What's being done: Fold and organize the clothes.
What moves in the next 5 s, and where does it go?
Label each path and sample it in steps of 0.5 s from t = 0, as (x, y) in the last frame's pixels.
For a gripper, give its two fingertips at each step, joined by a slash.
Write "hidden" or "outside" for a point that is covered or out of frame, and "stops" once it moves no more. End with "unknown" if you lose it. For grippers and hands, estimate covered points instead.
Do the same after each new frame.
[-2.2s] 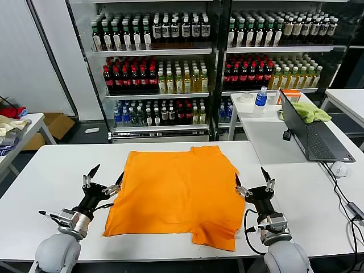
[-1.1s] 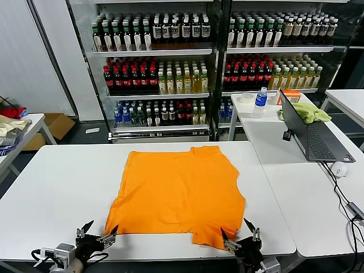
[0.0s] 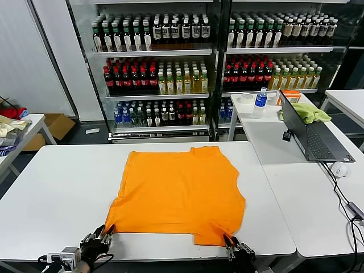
orange T-shirt: (179, 194) (179, 200) (180, 207) (182, 202) (183, 196) (182, 194) stops
robot's left gripper: (103, 228)/(112, 228) (106, 226)/(107, 226) (100, 240)/(101, 240) (103, 221)/(104, 221) (109, 203)/(110, 203) (112, 192)/(113, 192) (106, 191)/(114, 191) (99, 209)/(121, 210) (102, 222)/(125, 223) (109, 224)/(123, 225) (113, 223)/(115, 223)
robot's right gripper: (230, 235)/(228, 236) (236, 235)/(234, 236) (237, 243)/(236, 244) (236, 220)/(234, 221) (230, 207)/(229, 207) (230, 204)/(228, 205) (240, 201)/(229, 203) (254, 210)/(232, 213) (253, 214)/(232, 217) (244, 218)/(234, 219) (241, 220)/(239, 220)

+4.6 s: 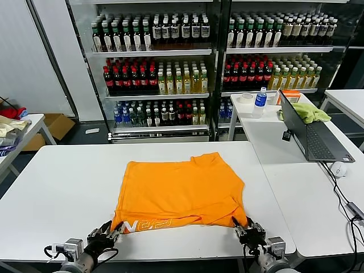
orange T-shirt: (181, 193) (181, 195) (177, 202) (176, 208) stops
robot's left gripper: (110, 224)/(121, 225) (113, 223)/(114, 223) (104, 226)/(106, 226) (100, 238)/(102, 238) (96, 225)/(110, 227) (96, 197)/(118, 200) (107, 180)/(127, 182) (113, 173)/(131, 174) (112, 171)/(129, 173) (117, 173)/(128, 174) (123, 174)/(124, 174)
robot's right gripper: (243, 218)/(235, 219) (241, 220)/(239, 220) (239, 228)/(237, 228) (241, 231)/(238, 232) (249, 212)/(232, 217) (244, 178)/(222, 183) (232, 163)/(212, 166) (226, 160)/(209, 162) (223, 161)/(206, 163) (216, 164)/(207, 164) (211, 163)/(210, 163)

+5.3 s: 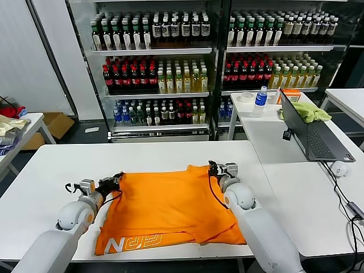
orange T-shirt: (174, 209) (174, 214) (175, 219) (176, 221) (176, 221) (176, 221) (177, 221) (175, 220) (160, 220) (114, 218) (116, 217)
robot's left gripper: (121, 173)/(122, 173) (118, 182)/(119, 182) (118, 194)/(119, 194) (116, 200)/(119, 200) (105, 203)/(122, 204) (100, 216)/(123, 215) (105, 221)/(122, 220) (114, 220)/(118, 220) (95, 216)/(97, 216) (39, 200)/(41, 201) (75, 192)/(77, 192)
robot's right gripper: (213, 161)/(211, 161) (222, 176)/(221, 176) (227, 186)/(226, 187) (230, 191)/(225, 192) (248, 194)/(229, 197) (256, 198)/(234, 201) (258, 200)/(235, 203) (259, 201)/(236, 204) (261, 198)/(238, 201) (262, 194)/(239, 197) (266, 194)/(242, 197)

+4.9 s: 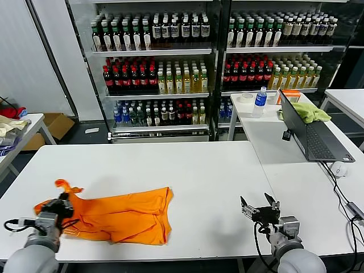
orange T-shirt: (113, 217) (130, 217) (133, 217) (136, 217) (136, 217) (136, 217) (136, 217) (137, 217) (135, 216) (73, 209) (90, 209)
robot's left gripper: (63, 192)/(65, 192) (117, 193)/(118, 194) (146, 195)/(147, 196) (156, 197)/(157, 197) (153, 191)/(163, 191) (100, 197)/(122, 196) (92, 208)/(115, 207) (104, 210)/(116, 210) (110, 208)/(111, 208) (56, 194)/(57, 194) (71, 187)/(72, 187)

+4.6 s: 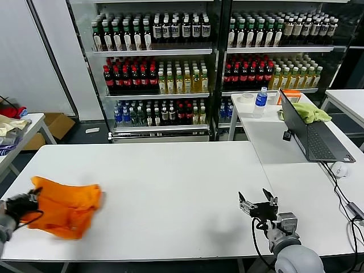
orange T-shirt: (61, 208) (97, 209) (128, 211) (145, 213) (147, 213) (147, 213) (147, 213) (158, 209) (169, 204) (180, 202) (189, 201)
robot's left gripper: (41, 190)/(43, 190) (93, 192)/(94, 192) (146, 193)/(147, 193) (160, 184)/(171, 185) (99, 166)/(122, 168) (80, 166)/(105, 169) (74, 168)/(100, 171) (73, 168)/(98, 171) (75, 169)/(100, 172) (81, 166)/(106, 171) (90, 163)/(114, 168)
robot's right gripper: (264, 190)/(240, 192) (266, 190)/(243, 192) (270, 190)/(246, 193) (266, 187)/(242, 190) (221, 194)/(200, 200) (191, 208)/(171, 214) (179, 216)/(168, 219) (177, 215)/(175, 216) (192, 196)/(191, 196) (213, 196)/(211, 197) (234, 194)/(226, 195)

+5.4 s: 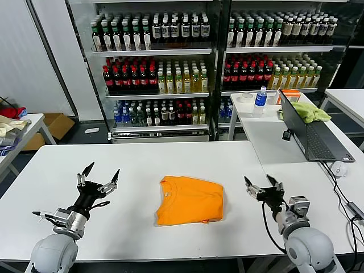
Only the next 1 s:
robot's right gripper: (265, 177)/(245, 178) (278, 166)/(255, 170) (270, 162)/(247, 167)

